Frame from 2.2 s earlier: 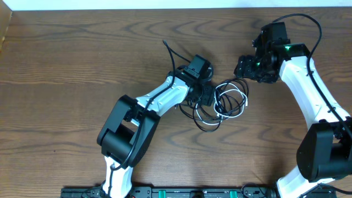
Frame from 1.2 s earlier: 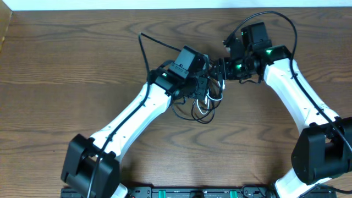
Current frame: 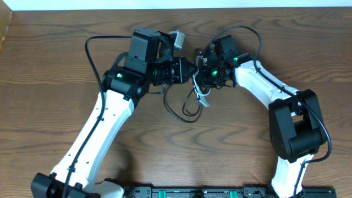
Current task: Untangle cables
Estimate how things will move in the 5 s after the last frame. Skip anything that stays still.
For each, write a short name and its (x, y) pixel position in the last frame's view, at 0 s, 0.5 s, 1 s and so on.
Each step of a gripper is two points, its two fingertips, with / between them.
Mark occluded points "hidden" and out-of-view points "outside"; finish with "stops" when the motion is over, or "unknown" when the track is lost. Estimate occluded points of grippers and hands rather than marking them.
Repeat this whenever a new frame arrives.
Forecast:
white cable: (201, 88) (222, 91) (229, 92) (227, 92) (225, 92) (226, 94) (226, 94) (226, 94) (226, 94) (225, 93) (222, 95)
long black cable: (188, 96) (207, 86) (213, 83) (211, 83) (211, 84) (211, 84) (211, 84) (211, 84) (210, 84) (208, 84) (205, 83)
coiled black cable: (200, 87) (220, 83) (228, 82) (227, 81) (227, 81) (227, 81) (227, 81) (227, 81) (226, 81) (226, 82) (226, 86)
robot's left gripper: (195, 68)/(196, 68) (126, 46)/(126, 45) (129, 60)/(131, 60) (163, 82)/(173, 83) (186, 90)/(196, 94) (172, 88)/(186, 92) (191, 101)/(209, 108) (199, 97)/(215, 105) (205, 100)/(217, 106) (196, 104)/(197, 105) (159, 67)/(160, 67)
robot's right gripper: (196, 83)/(196, 83) (221, 85)/(221, 85) (222, 85)/(223, 85) (222, 84)/(223, 85) (221, 85)/(224, 85) (221, 85)/(224, 86) stops

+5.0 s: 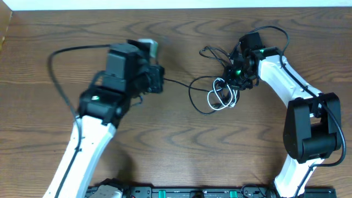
white cable: (222, 95) (224, 97) (217, 100) (210, 104) (211, 103) (211, 103) (211, 103) (211, 103) (211, 104) (212, 104) (218, 106)
long black cable: (206, 84) (198, 81) (192, 85) (185, 89) (187, 91) (187, 91) (187, 91) (187, 91) (187, 91) (187, 91) (190, 92)
coiled black cable: (226, 86) (227, 87) (222, 91) (217, 96) (218, 96) stops
robot's left gripper: (162, 69)/(162, 69) (131, 53)/(132, 53) (110, 73)/(111, 73) (106, 80)/(112, 79) (126, 76)/(145, 76) (175, 87)/(193, 88) (193, 92)/(212, 92) (198, 101)/(216, 101) (202, 102)/(218, 103) (205, 104)/(217, 105) (210, 100)/(211, 101)
robot's right gripper: (221, 85)/(227, 87) (222, 87)/(228, 88) (221, 88)/(228, 89) (222, 84)/(233, 86) (226, 82)/(240, 84) (234, 78)/(249, 82) (237, 78)/(252, 82) stops

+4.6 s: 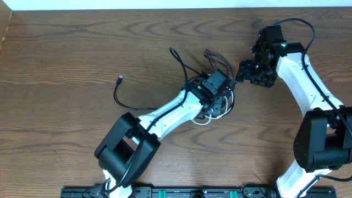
white cable: (212, 105) (220, 107) (202, 113) (197, 107) (197, 106) (195, 104) (194, 99) (196, 92) (190, 79) (186, 90) (183, 97)
long black cable: (187, 91) (191, 92) (191, 103) (188, 100) (188, 100) (187, 99) (186, 100) (187, 101) (187, 95) (188, 93) (189, 93)
coiled black cable: (218, 96) (221, 95) (212, 105) (206, 104) (205, 104) (201, 103) (200, 100) (201, 96) (210, 95) (211, 99) (209, 101)
robot's left gripper: (208, 106)/(212, 106) (210, 99)/(211, 99) (192, 87)/(193, 87) (190, 78)/(191, 78) (190, 76)/(191, 76) (190, 76)/(191, 76) (190, 76)/(191, 76) (190, 76)/(191, 76) (149, 59)/(150, 59) (126, 65)/(127, 65) (123, 83)/(140, 80)
robot's right gripper: (237, 79)/(254, 82) (237, 78)/(253, 82) (220, 77)/(234, 79) (214, 77)/(226, 79) (197, 97)/(208, 90) (191, 100)/(202, 88) (189, 99)/(200, 90) (197, 92)/(204, 89) (217, 92)/(219, 92) (214, 94)/(217, 94) (207, 91)/(218, 90)

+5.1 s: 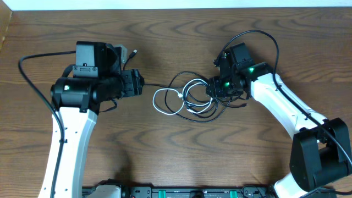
white cable: (183, 98) (183, 98) (183, 98) (183, 98) (183, 98) (183, 98) (183, 95) (183, 92) (181, 97) (178, 100) (175, 103)
long black cable: (189, 93) (189, 93) (189, 93) (189, 93) (189, 93) (188, 93) (185, 94) (182, 94) (177, 99) (174, 101) (172, 102)
coiled black cable: (208, 101) (208, 101) (208, 101) (208, 101) (208, 101) (207, 100) (202, 95) (198, 91) (192, 92) (189, 95) (187, 98)
robot's left gripper: (125, 84)/(143, 81) (156, 82)/(171, 84) (185, 83)/(198, 88) (181, 88)/(192, 93) (184, 90)/(189, 92) (186, 91)/(187, 91) (186, 76)/(187, 76) (185, 78)/(186, 78) (186, 75)/(186, 75) stops
robot's right gripper: (207, 91)/(218, 90) (215, 85)/(226, 86) (218, 83)/(230, 84) (217, 84)/(230, 85) (217, 84)/(230, 85) (217, 84)/(230, 85) (213, 82)/(225, 82) (205, 80)/(219, 76) (200, 81)/(212, 79) (198, 83)/(209, 82) (190, 86)/(202, 84)

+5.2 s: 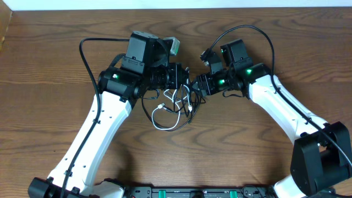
white cable: (174, 104) (175, 104) (173, 103) (180, 94) (188, 85) (194, 84) (213, 81) (215, 88) stops
long black cable: (171, 103) (171, 103) (168, 102) (172, 97) (177, 91) (184, 89) (208, 89) stops
coiled black cable: (186, 100) (186, 100) (183, 100) (187, 91) (192, 82) (197, 80) (219, 89) (220, 93) stops
robot's left gripper: (187, 75)/(187, 75) (186, 75)/(187, 75) (186, 75)/(187, 75) (184, 72)/(185, 72) (197, 57)/(198, 57) (202, 54)/(203, 54) (153, 54)/(154, 54) (157, 66)/(158, 65) (183, 74)/(189, 74) stops
robot's right gripper: (190, 87)/(201, 84) (188, 86)/(200, 81) (185, 88)/(197, 83) (186, 88)/(198, 83) (199, 76)/(209, 70) (200, 74)/(205, 72) (231, 73)/(235, 74) (235, 70)/(244, 74) (248, 70)/(260, 76) stops

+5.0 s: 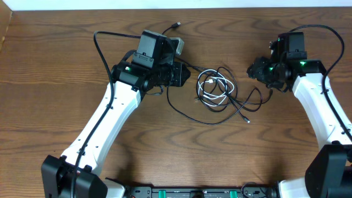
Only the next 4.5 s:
robot's left gripper: (183, 74)/(189, 74) (183, 74)/(190, 74) (195, 72)/(205, 74) (211, 82)/(223, 82) (214, 83)/(229, 82) (214, 82)/(229, 81) (214, 82)/(230, 81) (220, 82)/(236, 81) (218, 72)/(234, 71) (215, 77)/(230, 76)

